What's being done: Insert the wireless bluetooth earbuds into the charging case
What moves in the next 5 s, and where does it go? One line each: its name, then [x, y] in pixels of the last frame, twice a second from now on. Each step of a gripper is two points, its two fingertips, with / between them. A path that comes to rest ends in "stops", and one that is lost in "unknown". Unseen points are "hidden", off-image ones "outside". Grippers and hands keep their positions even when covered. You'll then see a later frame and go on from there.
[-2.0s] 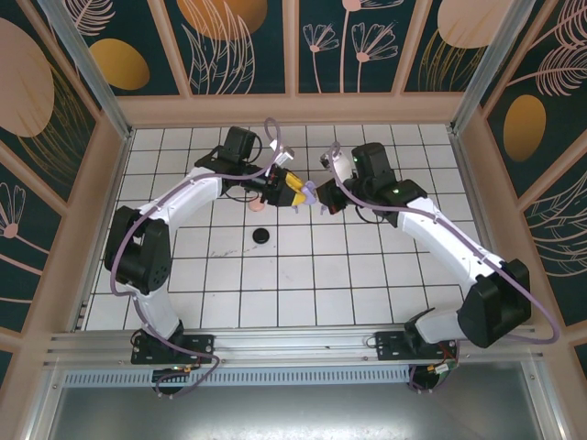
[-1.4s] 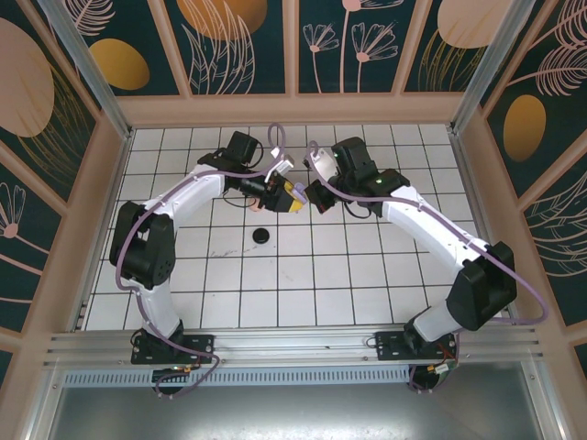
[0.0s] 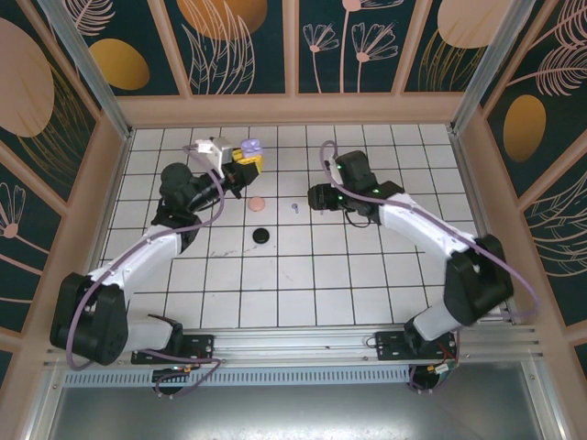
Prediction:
purple charging case: [250, 148] [227, 140] [227, 142] [227, 142] [227, 142] [227, 142] [228, 147] [249, 173] [261, 182] [269, 181] hidden
robot's left gripper: [257, 153]/[261, 156] [234, 142]/[239, 145] [234, 144]/[239, 148] [234, 144]/[239, 148] [234, 144]/[239, 148] [234, 144]/[239, 148] [234, 147]/[239, 150] [256, 175]/[261, 180] [265, 183]/[269, 187] [275, 182]/[279, 187] [279, 182]/[283, 187]
robot's right gripper: [312, 197]/[329, 194] [292, 197]/[308, 195] [292, 204]/[304, 202] [290, 204]/[301, 202] [290, 206]/[298, 204] [292, 205]/[296, 205] [296, 204]/[300, 204] [300, 172]/[304, 171] [299, 156]/[303, 156] [275, 173]/[280, 172] [271, 172]/[275, 170]

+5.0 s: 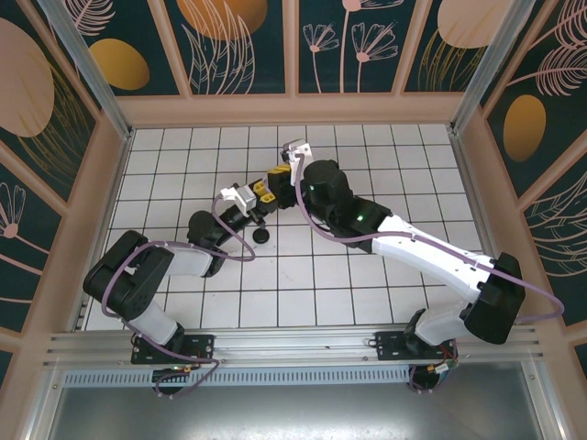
robot's right gripper: [271, 172]/[275, 170] [270, 172]/[274, 170] [268, 175]/[272, 173] [272, 180]/[275, 179] [264, 182]/[281, 173] [308, 152]/[329, 151] [325, 188]/[341, 192] [321, 196]/[335, 201] [317, 200]/[329, 204] [318, 204]/[328, 206] [320, 205]/[326, 206]

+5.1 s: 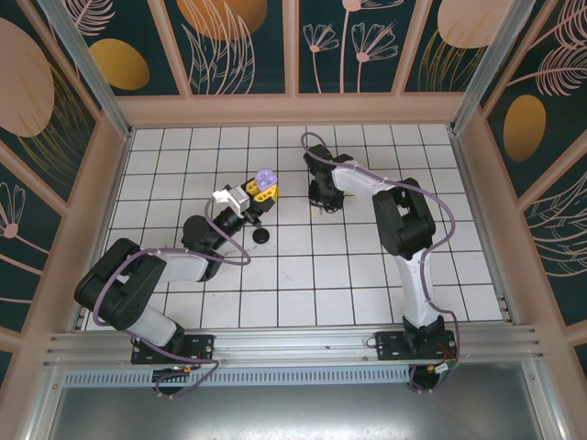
robot's right gripper: [320, 205]/[326, 206] [320, 207]/[324, 208] [318, 173]/[323, 175] [301, 153]/[306, 154] [281, 168]/[287, 168] [281, 168]/[286, 168] [280, 165]/[286, 165] [280, 166]/[285, 166] [278, 168]/[282, 168] [278, 171]/[283, 170] [271, 174]/[284, 172]

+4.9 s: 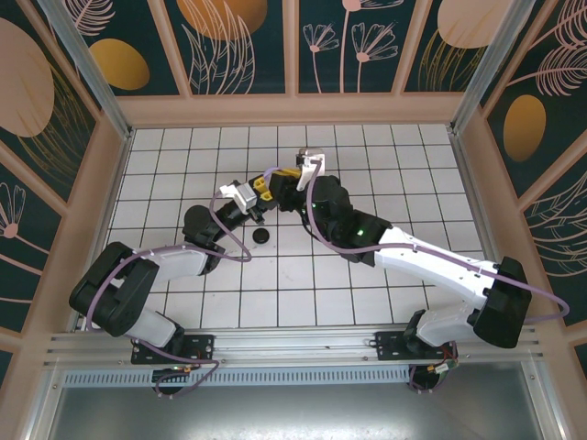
purple charging case: [273, 178] hidden [277, 179] [281, 180] [287, 185] [290, 186] [292, 187] [293, 193] hidden hidden [294, 199]
robot's left gripper: [280, 179]/[284, 184] [281, 178]/[284, 183] [282, 179]/[285, 185] [288, 182]/[291, 188] [293, 186]/[296, 192] [293, 180]/[296, 184] [293, 192]/[297, 193] [296, 197]/[300, 196] [296, 199]/[300, 197] [289, 200]/[299, 197] [274, 195]/[300, 191]
robot's right gripper: [274, 174]/[284, 173] [265, 157]/[287, 155] [297, 131]/[305, 133] [278, 153]/[279, 153] [299, 174]/[299, 174] [344, 200]/[348, 202] [350, 212]/[354, 213] [352, 210]/[356, 212] [352, 202]/[356, 203] [353, 194]/[358, 196] [348, 190]/[365, 197]

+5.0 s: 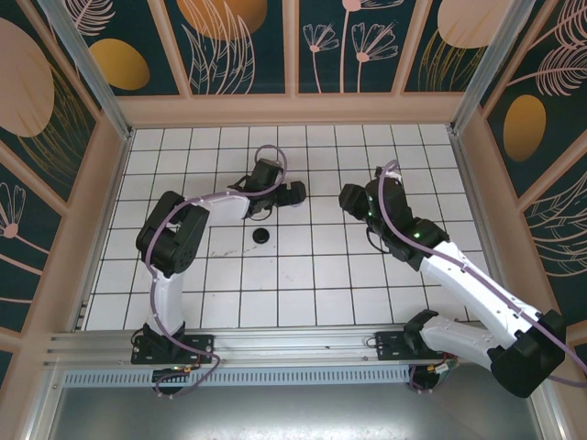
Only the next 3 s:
robot's left gripper: [274, 196]/[300, 191] [245, 138]/[278, 139] [195, 156]/[234, 163] [165, 192]/[201, 191] [157, 208]/[192, 204] [162, 199]/[195, 198] [158, 197]/[191, 193]
robot's right gripper: [348, 190]/[365, 197] [378, 165]/[411, 180] [417, 171]/[449, 191] [409, 192]/[440, 205] [410, 198]/[442, 210] [401, 197]/[433, 204] [400, 195]/[431, 201]

